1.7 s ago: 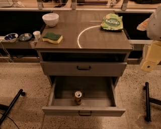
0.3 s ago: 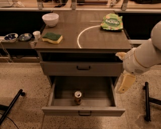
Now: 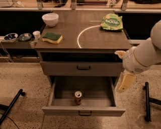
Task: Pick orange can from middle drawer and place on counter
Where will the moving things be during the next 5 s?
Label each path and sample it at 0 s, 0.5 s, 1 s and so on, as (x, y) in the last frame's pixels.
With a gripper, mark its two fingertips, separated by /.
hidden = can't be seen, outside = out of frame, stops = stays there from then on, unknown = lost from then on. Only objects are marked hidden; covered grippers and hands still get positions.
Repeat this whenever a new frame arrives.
robot gripper: (115, 53)/(119, 91) (111, 66)/(113, 100) (107, 74)/(109, 106) (102, 79)/(105, 108) (96, 82)/(96, 109) (92, 85)/(89, 110) (89, 83)/(84, 108) (86, 83)/(79, 105) (80, 87)/(75, 103) (77, 88)/(72, 103) (74, 89)/(70, 100)

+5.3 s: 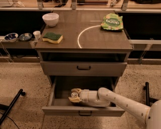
orange can: (75, 98) (80, 95) (92, 91) (104, 78) (114, 68) (114, 64) (117, 55) (117, 38) (110, 32) (97, 33) (91, 34)
robot gripper: (71, 90)/(69, 98) (77, 88)/(75, 95) (87, 84)/(86, 91) (99, 70)/(98, 78) (109, 60)/(109, 67) (109, 57)/(109, 64) (112, 47)/(113, 55) (112, 27)/(112, 36) (105, 21)/(104, 28) (94, 21)/(92, 26) (89, 22)/(87, 26)

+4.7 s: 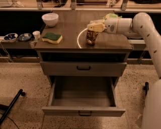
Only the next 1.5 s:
orange can: (92, 34) (90, 33) (88, 33) (87, 32)
robot gripper: (90, 22)/(88, 26) (88, 22)/(86, 26) (89, 21)/(85, 27) (91, 20)/(84, 29)

